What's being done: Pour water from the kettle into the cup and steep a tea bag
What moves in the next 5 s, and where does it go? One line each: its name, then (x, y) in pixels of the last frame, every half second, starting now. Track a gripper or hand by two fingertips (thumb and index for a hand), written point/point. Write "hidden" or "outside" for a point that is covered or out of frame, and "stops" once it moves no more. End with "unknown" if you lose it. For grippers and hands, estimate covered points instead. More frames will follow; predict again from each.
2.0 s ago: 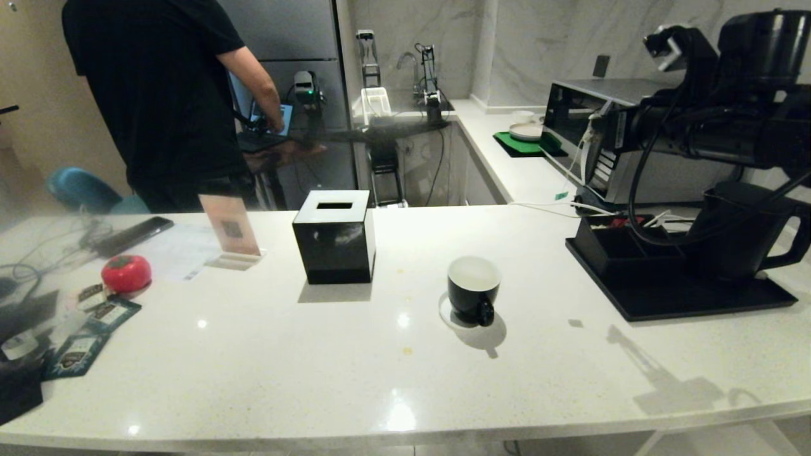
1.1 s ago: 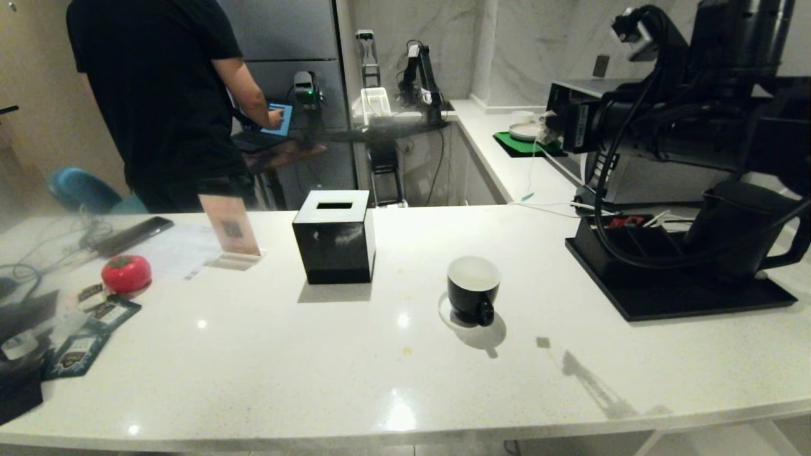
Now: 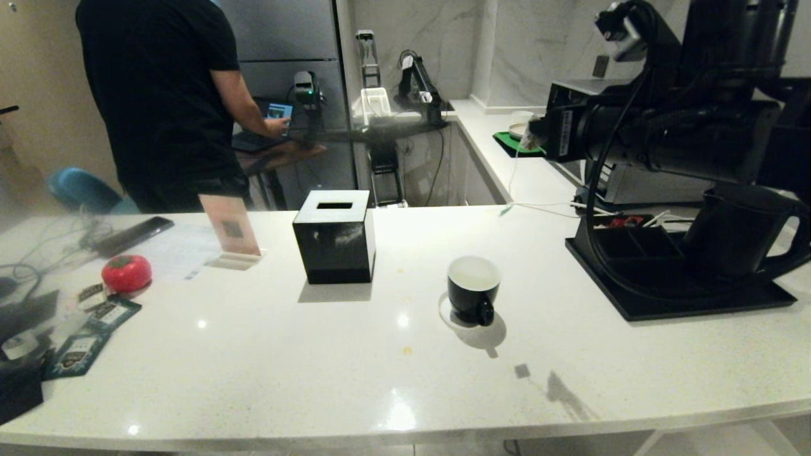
tea bag: (526, 137) (520, 140) (518, 142) (510, 145) (505, 145) (503, 145) (501, 144) (498, 146) (490, 142) (478, 137) (464, 134)
human hand: (281, 120)/(290, 122) (288, 121)/(296, 124) (291, 122)/(299, 124) (294, 124)/(303, 128) (292, 123)/(301, 127) (287, 118)/(296, 124) (283, 114)/(291, 122) (277, 119)/(286, 120) (273, 124)/(285, 125) (277, 117)/(289, 122) (286, 102)/(296, 112)
robot's left gripper: outside outside outside outside outside outside outside outside outside (96, 218)/(98, 217) (247, 191)/(249, 191)
robot's right gripper: (533, 109)/(536, 109) (526, 116)/(528, 116) (521, 117)/(524, 117) (509, 118)/(512, 118) (510, 116)/(512, 115) (506, 115)/(509, 115) (503, 117)/(505, 116) (501, 119)/(503, 118) (495, 120)/(498, 120) (473, 106)/(475, 105) (462, 101)/(464, 101)

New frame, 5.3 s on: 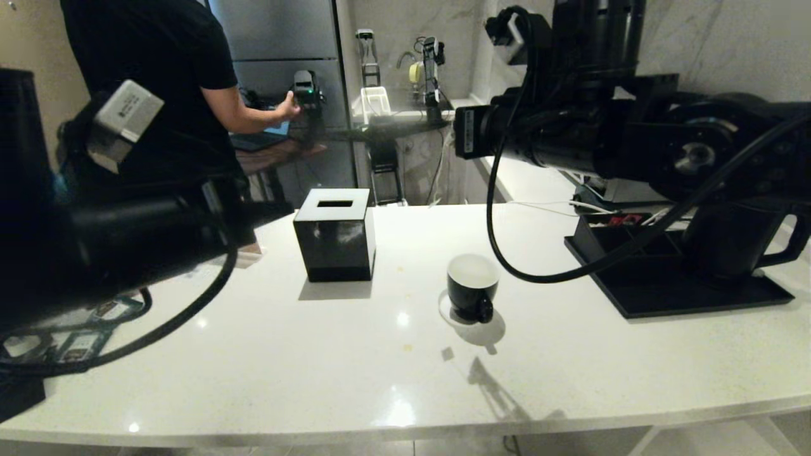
tea bag: (456, 132) (460, 134) (471, 139) (480, 143) (485, 144) (488, 146) (491, 148) (491, 149) (486, 148) stops
human hand: (290, 94)/(299, 106) (268, 76)/(284, 83) (276, 84)/(288, 94) (287, 103)/(291, 110) (281, 103)/(286, 110) (278, 102)/(284, 109) (276, 100)/(282, 108) (272, 99)/(278, 108) (269, 97)/(277, 108) (273, 91)/(283, 101) (276, 83)/(284, 86)
robot's left gripper: (290, 203)/(291, 202) (326, 206)/(327, 206) (366, 219)/(368, 218) (402, 250)/(404, 250) (402, 259)/(412, 259) (391, 248)/(436, 249) (397, 249)/(456, 259) (402, 229)/(467, 246) (395, 211)/(464, 227) (403, 224)/(474, 242) (410, 228)/(480, 247)
robot's right gripper: (456, 108)/(459, 108) (458, 112)/(460, 112) (471, 110)/(473, 110) (483, 116)/(486, 116) (485, 116)/(487, 115) (488, 127)/(490, 127) (489, 124)/(492, 123) (488, 119)/(491, 119) (485, 116)/(487, 115) stops

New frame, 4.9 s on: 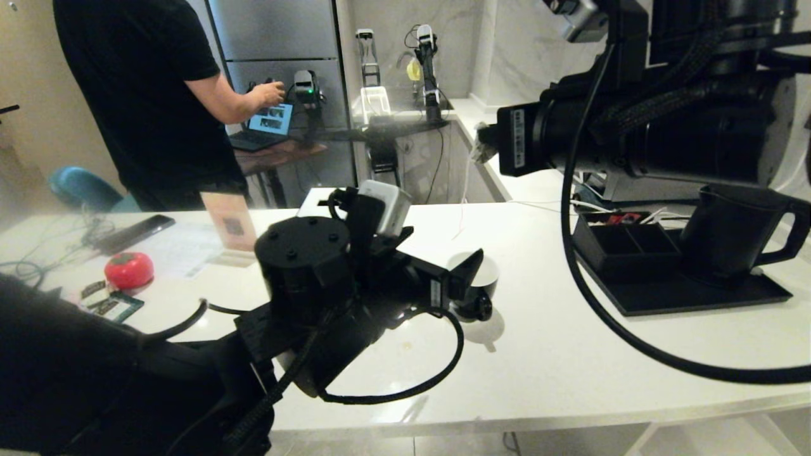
tea bag: (482, 146) (478, 150) (476, 153) (473, 155) (470, 156) (468, 158) (467, 160) (466, 162) (467, 168) (479, 171) (486, 170)
human hand: (274, 84)/(283, 85) (281, 82)/(290, 90) (288, 85)/(297, 93) (298, 90)/(306, 99) (305, 92)/(312, 103) (304, 89)/(311, 100) (297, 85)/(305, 93) (295, 88)/(302, 96) (300, 103)/(306, 111) (303, 113)/(307, 122) (304, 119)/(306, 129)
robot's left gripper: (409, 228)/(479, 247) (412, 225)/(482, 244) (420, 229)/(491, 249) (424, 232)/(495, 253) (425, 231)/(496, 253) (426, 232)/(493, 252) (456, 235)/(462, 236) stops
robot's right gripper: (480, 115)/(483, 114) (475, 117)/(478, 116) (472, 119)/(475, 119) (469, 120)/(472, 119) (465, 121)/(468, 120) (464, 121)/(467, 120) (462, 124)/(465, 124) (461, 126)/(464, 126) (462, 129)/(465, 128) (473, 141)/(476, 141) (490, 137)/(492, 137)

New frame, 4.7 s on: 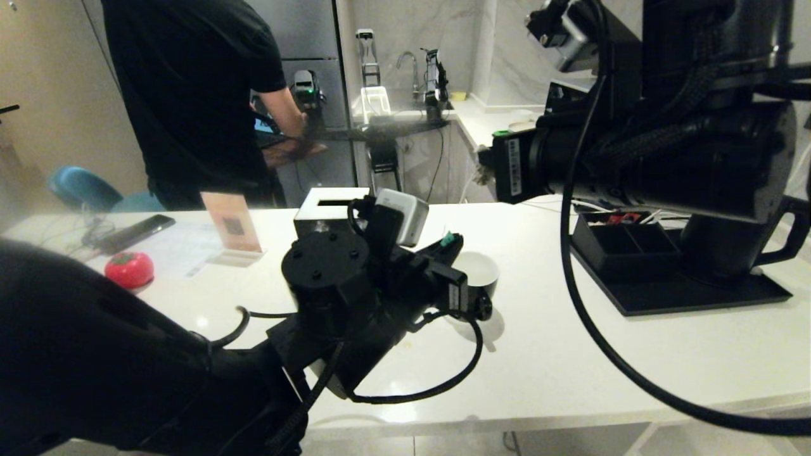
tea bag: (484, 170) (488, 170) (484, 192) (482, 215) (466, 254) (438, 308) (440, 327) (466, 307) (452, 322) (424, 324) (424, 308)
human hand: (303, 115)/(307, 124) (304, 121)/(306, 131) (307, 121)/(308, 131) (309, 121)/(310, 131) (310, 120)/(311, 130) (310, 120)/(311, 130) (310, 120)/(312, 129) (307, 119)/(310, 127) (300, 117)/(305, 125) (292, 111)/(301, 121) (285, 116)/(295, 118)
robot's right gripper: (481, 137)/(484, 137) (487, 139)/(490, 138) (484, 164)/(486, 163) (482, 168)/(489, 166) (463, 168)/(508, 157) (459, 164)/(521, 150) (476, 158)/(547, 144) (508, 148)/(586, 136) (558, 160)/(640, 147) (608, 171)/(695, 160) (634, 181)/(724, 170)

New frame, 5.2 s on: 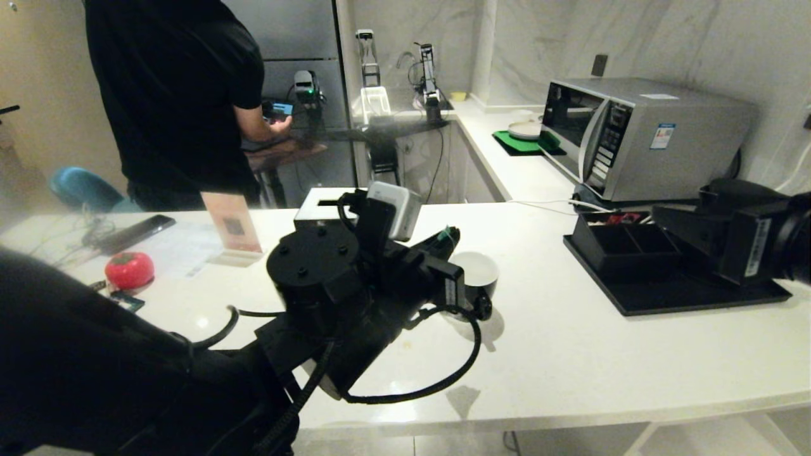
tea bag: (428, 304) (447, 336) (442, 307) (429, 304) (433, 307) (437, 310) (446, 320) (458, 323) (463, 304) (461, 291) (455, 280)
human hand: (281, 120)/(291, 118) (269, 124)/(277, 122) (271, 117)/(278, 115) (285, 103)/(294, 102) (286, 102)/(295, 104) (287, 102)/(295, 107) (290, 103)/(298, 111) (295, 104)/(303, 112) stops
robot's left gripper: (454, 229)/(455, 229) (454, 229)/(455, 230) (452, 226)/(453, 227) (452, 227)/(454, 227) (453, 228)/(454, 229) (450, 228)/(452, 229) (450, 229)/(452, 229) (455, 227)/(457, 227) (466, 218)/(468, 218) (470, 210)/(472, 210) (463, 204)/(465, 204)
robot's right gripper: (654, 191)/(722, 182) (729, 207)/(731, 206) (771, 241)/(774, 241) (773, 343)/(775, 343) (765, 420)/(767, 419) outside outside outside outside outside outside

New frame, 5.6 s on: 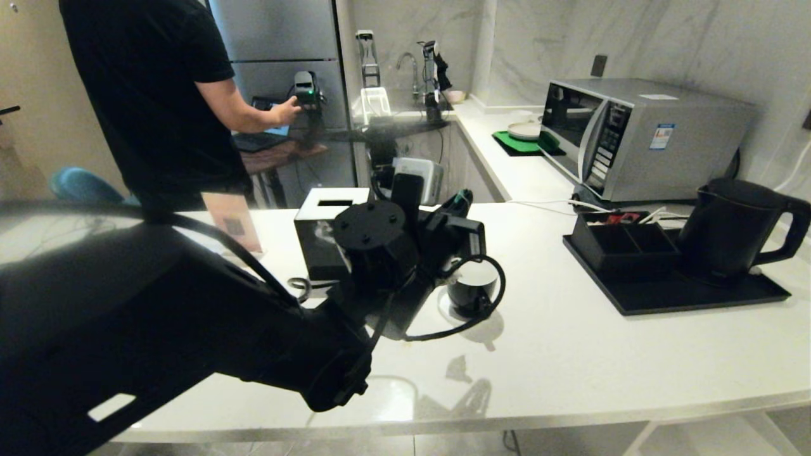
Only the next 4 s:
tea bag: (447, 267) (465, 252) (479, 246) (468, 260) (459, 272) hidden hidden hidden (473, 279)
human hand: (293, 98)/(300, 106) (295, 98)/(304, 106) (298, 96)/(307, 105) (285, 91)/(292, 100) (275, 88)/(281, 97) (282, 101)/(289, 109) (289, 114)/(297, 122) (292, 120)/(299, 126) (295, 122)/(302, 128)
robot's left gripper: (465, 192)/(467, 192) (472, 177)/(473, 177) (464, 168)/(465, 168) (465, 180)/(467, 180) (473, 197)/(474, 198) (478, 215)/(479, 215) (479, 226)/(481, 226) (478, 233)/(479, 233) (481, 212)/(482, 212)

